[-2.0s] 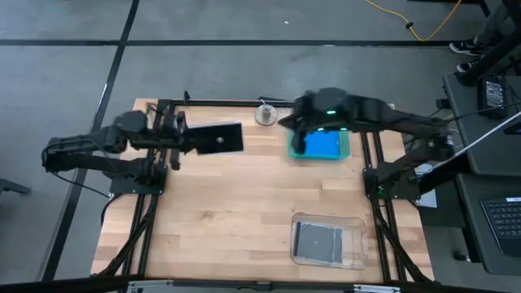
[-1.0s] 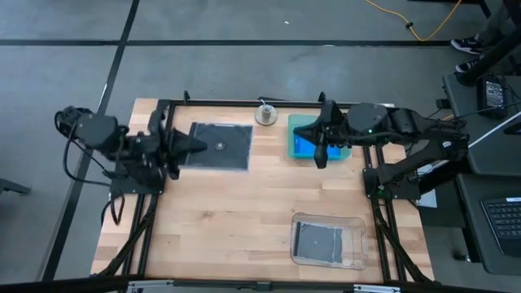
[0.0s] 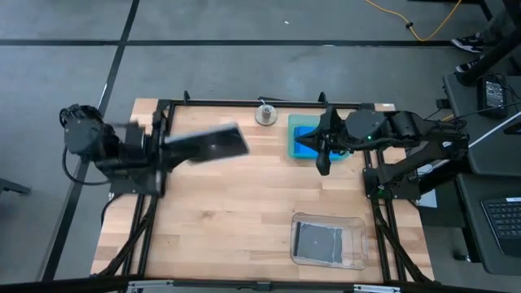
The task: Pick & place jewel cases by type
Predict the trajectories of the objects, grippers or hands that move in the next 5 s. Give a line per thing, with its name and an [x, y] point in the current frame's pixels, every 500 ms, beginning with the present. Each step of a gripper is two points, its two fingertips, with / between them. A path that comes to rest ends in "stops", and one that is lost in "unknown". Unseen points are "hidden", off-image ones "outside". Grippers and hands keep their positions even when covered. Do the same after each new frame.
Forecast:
black CD jewel case: [207, 145] [217, 172] [225, 177] [229, 149] [236, 145] [240, 144] [277, 167] [295, 193] [305, 217] [315, 242] [319, 244]
robot's left gripper: [201, 148]/[201, 150] [206, 168]/[206, 168] [221, 170]/[222, 171] [222, 149]/[222, 150] [228, 147]/[228, 149] [228, 149]/[228, 152] [203, 132]/[203, 142] [203, 132]/[206, 142] [209, 134]/[213, 144] stops
robot's right gripper: [296, 141]/[296, 141] [297, 156]/[297, 155] [286, 162]/[286, 157] [270, 149]/[267, 133] [244, 155]/[241, 144] [244, 150]/[244, 150] [276, 158]/[276, 157] [320, 221]/[320, 221] [320, 242]/[320, 242] [317, 248]/[318, 248] [318, 253]/[320, 253]

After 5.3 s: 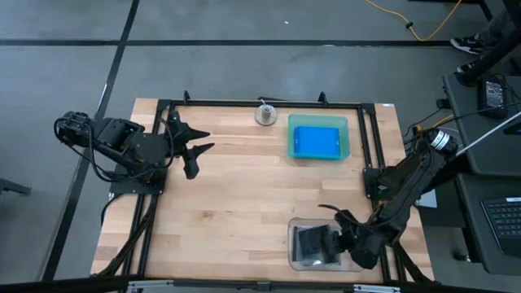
robot's left gripper: [211, 135]/[214, 144] [211, 136]/[215, 146] [211, 133]/[215, 143] [206, 138]/[206, 145] [203, 119]/[203, 119] [236, 131]/[236, 131] [209, 150]/[209, 150] [205, 154]/[205, 154] [201, 147]/[201, 147] stops
robot's right gripper: [326, 247]/[328, 247] [336, 246]/[339, 245] [345, 239]/[348, 238] [326, 148]/[328, 146] [319, 106]/[319, 106] [315, 129]/[315, 129] [318, 124]/[318, 124] [317, 128]/[317, 128] [316, 131]/[316, 131] [317, 149]/[317, 149] [325, 163]/[325, 163]

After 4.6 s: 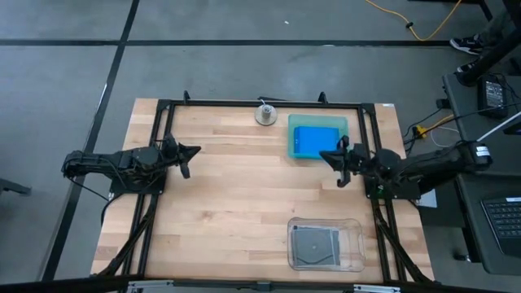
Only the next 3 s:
robot's right gripper: [319, 152]/[319, 152] [325, 170]/[325, 169] [331, 185]/[331, 184] [329, 181]/[329, 180] stops

